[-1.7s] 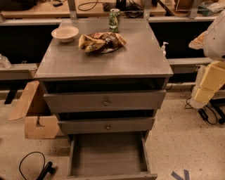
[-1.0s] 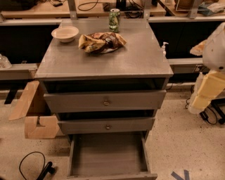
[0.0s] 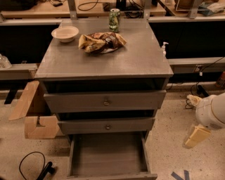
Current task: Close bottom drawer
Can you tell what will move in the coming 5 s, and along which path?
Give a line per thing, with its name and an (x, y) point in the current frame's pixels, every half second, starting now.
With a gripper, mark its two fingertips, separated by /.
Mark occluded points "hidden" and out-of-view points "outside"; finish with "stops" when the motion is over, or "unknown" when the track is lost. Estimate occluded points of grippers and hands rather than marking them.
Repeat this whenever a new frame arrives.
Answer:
robot gripper with yellow fingers: (188, 96)/(186, 146) (186, 97)/(182, 144) (185, 98)/(178, 142) (180, 107)/(172, 149) (172, 125)/(161, 163) (166, 135)/(159, 160) (159, 145)/(156, 157) (155, 152)/(154, 155) (152, 159)/(152, 161) (149, 174)/(149, 175) outside

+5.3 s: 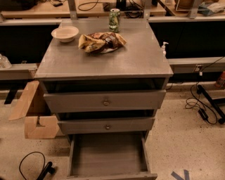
grey wooden drawer with round knob: (109, 158) (109, 158) (109, 158) (109, 155) (109, 153) (108, 152) (108, 150) (108, 149) (108, 147) (108, 146) (108, 144)
robot gripper with yellow fingers: outside outside outside (130, 178)/(130, 179) (127, 175)/(127, 177) (125, 172)/(125, 174) (124, 168)/(124, 171) (123, 165)/(123, 167) (121, 162)/(121, 164) (121, 160)/(121, 162) (121, 158)/(121, 160)

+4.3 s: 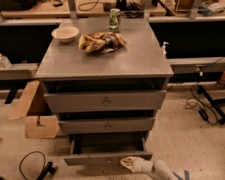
grey wooden drawer with round knob: (108, 146) (108, 145) (108, 144) (108, 143) (108, 141) (108, 140) (108, 139) stops
robot gripper with yellow fingers: (121, 160)/(121, 162) (121, 158)/(121, 160) (121, 156)/(121, 158) (121, 154)/(121, 156) (122, 152)/(122, 154) (122, 150)/(122, 152) (123, 146)/(123, 148) (124, 143)/(124, 145) stops

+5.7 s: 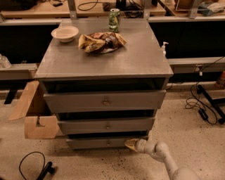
robot gripper with yellow fingers: (125, 142)/(125, 144) (125, 142)/(125, 144) (125, 142)/(125, 144) (125, 143)/(125, 145) (127, 148)/(127, 150) (135, 150)/(135, 152) (151, 146)/(151, 148) (161, 140)/(161, 142) (165, 137)/(164, 140) (170, 136)/(169, 139) (185, 136)/(184, 139)

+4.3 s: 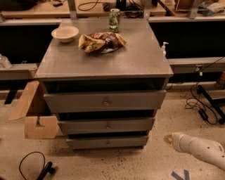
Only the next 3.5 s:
robot gripper with yellow fingers: (165, 136)/(164, 140) (180, 136)/(179, 139) (195, 135)/(194, 139) (207, 134)/(206, 138) (208, 133)/(207, 136) (202, 130)/(201, 134) (199, 126)/(199, 138) (199, 123)/(198, 143)

